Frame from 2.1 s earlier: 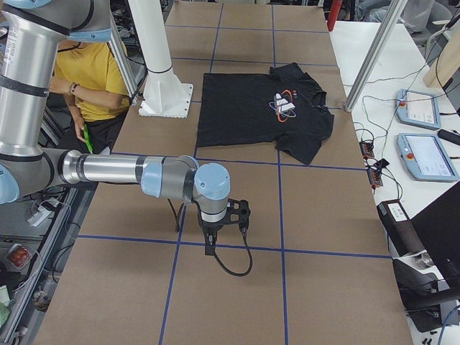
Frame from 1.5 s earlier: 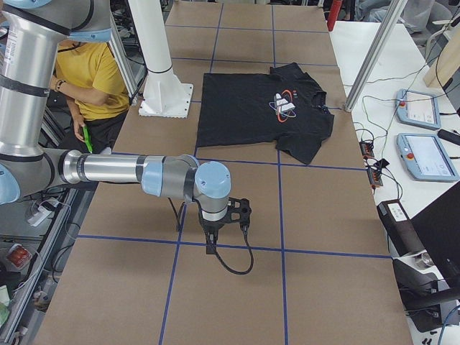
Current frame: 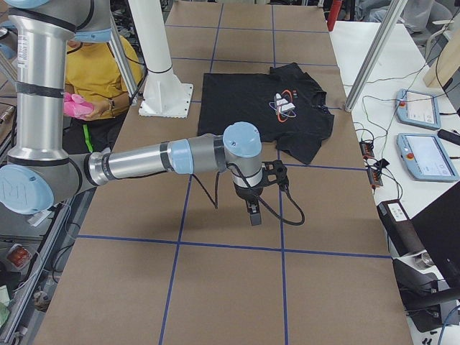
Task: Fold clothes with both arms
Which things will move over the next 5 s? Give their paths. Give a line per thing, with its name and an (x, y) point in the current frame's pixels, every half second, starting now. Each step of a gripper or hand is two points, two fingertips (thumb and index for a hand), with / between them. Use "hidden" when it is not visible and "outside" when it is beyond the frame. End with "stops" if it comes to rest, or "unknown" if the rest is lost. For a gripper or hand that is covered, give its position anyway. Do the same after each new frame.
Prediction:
pink plush toy: (72, 105) hidden hidden hidden hidden (71, 81) (71, 81) (71, 80) (70, 78) (69, 75) (68, 74)
hand on the right: (85, 105)/(76, 115) (81, 91)/(74, 97) (78, 77)/(71, 81) (78, 73)/(70, 75) (78, 69)/(68, 70) (78, 68)/(67, 67) (78, 70)/(65, 69) (78, 72)/(63, 72) (77, 70)/(61, 70) (76, 67)/(59, 67) (76, 65)/(59, 66)
robot's left gripper: outside outside (290, 4)/(283, 9) (293, 18)/(287, 22) (292, 22)/(286, 26) stops
robot's right gripper: (250, 198)/(256, 222) (261, 186)/(268, 210) (273, 174)/(280, 196) (290, 162)/(294, 182) (306, 150)/(307, 166) (308, 151)/(310, 165) (308, 155)/(309, 166) (308, 158)/(308, 164) (310, 155)/(310, 156) (310, 140)/(310, 140) (309, 117)/(309, 118)

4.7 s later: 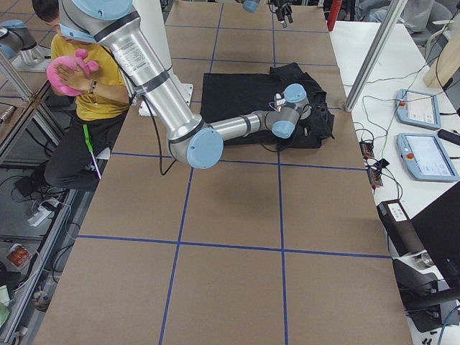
hand on the left: (56, 83)/(55, 75) outside outside outside outside (63, 88)/(59, 82) (64, 87)/(59, 81) (66, 85)/(58, 80) (66, 86)/(58, 82) (66, 90)/(58, 85) outside
hand on the right: (76, 65)/(59, 65) (75, 65)/(59, 66) (75, 64)/(60, 68) (75, 63)/(61, 67) (78, 59)/(61, 62) (78, 59)/(65, 59) (78, 60)/(66, 59) (78, 60)/(64, 60) (78, 61)/(65, 63) (79, 63)/(69, 65) (78, 66)/(65, 71)
robot's left gripper: (290, 24)/(285, 29) (290, 25)/(285, 29) (290, 25)/(285, 29) (290, 25)/(285, 29) (292, 34)/(289, 39) (297, 46)/(296, 53) (295, 58)/(294, 65) (296, 62)/(295, 68) stops
robot's right gripper: (310, 132)/(310, 133) (307, 115)/(307, 115) (305, 111)/(305, 111) (304, 108)/(303, 113) (305, 100)/(302, 113) (296, 114)/(297, 128) (292, 125)/(293, 141) stops

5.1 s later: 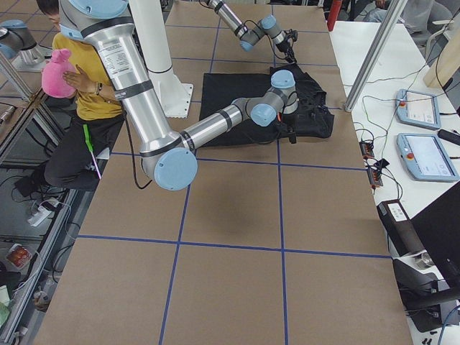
pink plush toy: (60, 75) (64, 83) (68, 91) (71, 97) (72, 96) (74, 103) (75, 103) (75, 103) (75, 102) (72, 100) (68, 98)
hand on the right: (78, 66)/(64, 73) (79, 75)/(67, 83) (80, 83)/(70, 93) (81, 90)/(72, 100) (83, 91)/(73, 99) (83, 97)/(76, 107) (84, 98)/(77, 108) (86, 98)/(77, 106) (87, 98)/(78, 105) (85, 97)/(76, 105) (83, 96)/(74, 106)
robot's left gripper: (295, 64)/(295, 67) (295, 65)/(295, 65) (297, 64)/(297, 64) (297, 66)/(297, 66) (292, 84)/(292, 84) (292, 89)/(292, 89) (292, 81)/(292, 85) (273, 60)/(271, 65) (248, 55)/(246, 60) (225, 64)/(223, 69) (209, 71)/(207, 75)
robot's right gripper: (292, 127)/(294, 143) (292, 127)/(294, 142) (292, 127)/(294, 142) (292, 127)/(294, 142) (292, 127)/(294, 142) (292, 127)/(293, 143) (291, 126)/(293, 141) (273, 123)/(273, 138) (245, 118)/(243, 134) (220, 118)/(217, 134) (215, 116)/(212, 132)

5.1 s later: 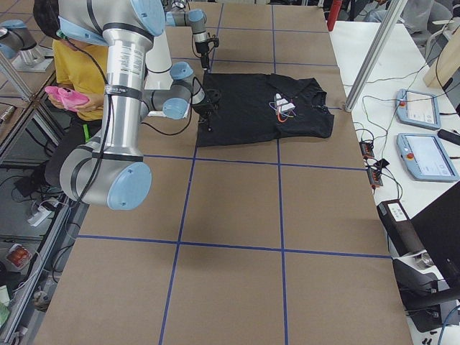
pink plush toy: (68, 98) (62, 87) (58, 86) (54, 91) (54, 93) (55, 94) (57, 96) (60, 97) (63, 100) (66, 102) (64, 98)
hand on the right: (83, 96)/(73, 106) (82, 92)/(71, 99) (80, 92)/(68, 100) (76, 93)/(64, 106) (77, 93)/(66, 110) (79, 94)/(70, 113) (79, 95)/(70, 110) (79, 96)/(70, 107) (80, 96)/(72, 107) (84, 95)/(75, 110) (80, 89)/(69, 104)
robot's right gripper: (215, 116)/(212, 131) (214, 115)/(211, 130) (214, 115)/(211, 130) (214, 115)/(211, 130) (214, 115)/(211, 130) (214, 115)/(211, 130) (214, 116)/(211, 131) (211, 121)/(207, 135) (210, 129)/(206, 144) (203, 137)/(199, 151) (200, 139)/(197, 149)

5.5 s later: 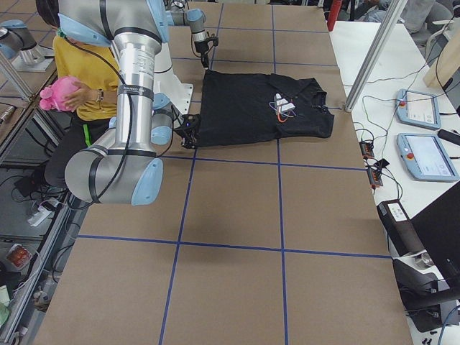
black printed T-shirt: (262, 108) (262, 108) (262, 108) (262, 108) (262, 108) (252, 103) (242, 99) (236, 100) (235, 101) (243, 104) (248, 105)
pink plush toy: (61, 94) (62, 85) (63, 75) (64, 69) (65, 77) (65, 79) (65, 80) (67, 81) (68, 83) stops
hand on the left: outside outside outside (63, 85)/(56, 78) (50, 70)/(40, 72) outside outside outside outside outside outside
hand on the right: (75, 83)/(63, 97) (76, 74)/(64, 84) (76, 66)/(64, 70) (76, 58)/(62, 59) (76, 66)/(64, 71) (78, 68)/(64, 73) (79, 68)/(63, 73) (79, 68)/(63, 71) (79, 69)/(63, 70) (80, 70)/(64, 75) (78, 71)/(63, 78)
robot's left gripper: (208, 75)/(208, 75) (208, 75)/(208, 75) (208, 74)/(208, 75) (208, 74)/(208, 75) (208, 74)/(208, 74) (205, 63)/(205, 63) (198, 47)/(198, 47) (191, 39)/(191, 39) (205, 47)/(205, 47) (229, 54)/(229, 54) (252, 51)/(252, 52)
robot's right gripper: (198, 139)/(196, 148) (198, 143)/(197, 146) (198, 143)/(197, 147) (199, 143)/(198, 146) (202, 144)/(202, 144) (199, 126)/(199, 126) (175, 101)/(175, 101) (161, 89)/(161, 89) (180, 92)/(180, 93) (200, 95)/(200, 96) (218, 98)/(218, 98)

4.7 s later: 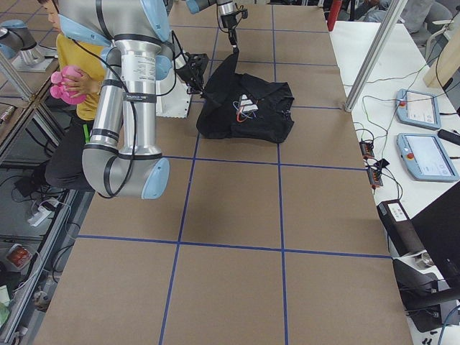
black printed T-shirt: (245, 104) (249, 105) (253, 106) (256, 107) (258, 107) (261, 109) (263, 109) (266, 107) (267, 108) stops
pink plush toy: (69, 85) (66, 86) (64, 86) (65, 90) (76, 98) (78, 100) (80, 103) (83, 105) (84, 104) (82, 95) (81, 89)
hand on the left: outside outside outside outside (56, 75)/(48, 80) (70, 83)/(63, 88) (75, 77)/(69, 82) (73, 60)/(65, 63) (74, 64)/(67, 67) (75, 90)/(68, 93) (70, 93)/(66, 90)
hand on the right: (80, 70)/(64, 76) (77, 72)/(63, 79) (75, 73)/(62, 82) (76, 80)/(64, 91) (87, 98)/(74, 112) (89, 101)/(75, 113) (91, 104)/(78, 115) (95, 106)/(81, 117) (95, 106)/(83, 117) (89, 97)/(71, 105) (85, 85)/(66, 92)
robot's left gripper: (237, 53)/(237, 53) (257, 52)/(257, 52) (269, 58)/(269, 58) (279, 66)/(279, 66) (284, 68)/(285, 68) (289, 73)/(289, 74) (293, 72)/(293, 72) (296, 69)/(296, 69) (296, 70)/(296, 70) (296, 71)/(296, 71) (295, 68)/(293, 73)
robot's right gripper: (206, 96)/(205, 96) (224, 99)/(224, 99) (247, 103)/(246, 103) (264, 108)/(264, 108) (275, 114)/(275, 114) (282, 123)/(282, 123) (284, 127)/(284, 127) (285, 130)/(284, 131) (285, 133)/(285, 133) (285, 135)/(285, 135) (285, 125)/(282, 132)

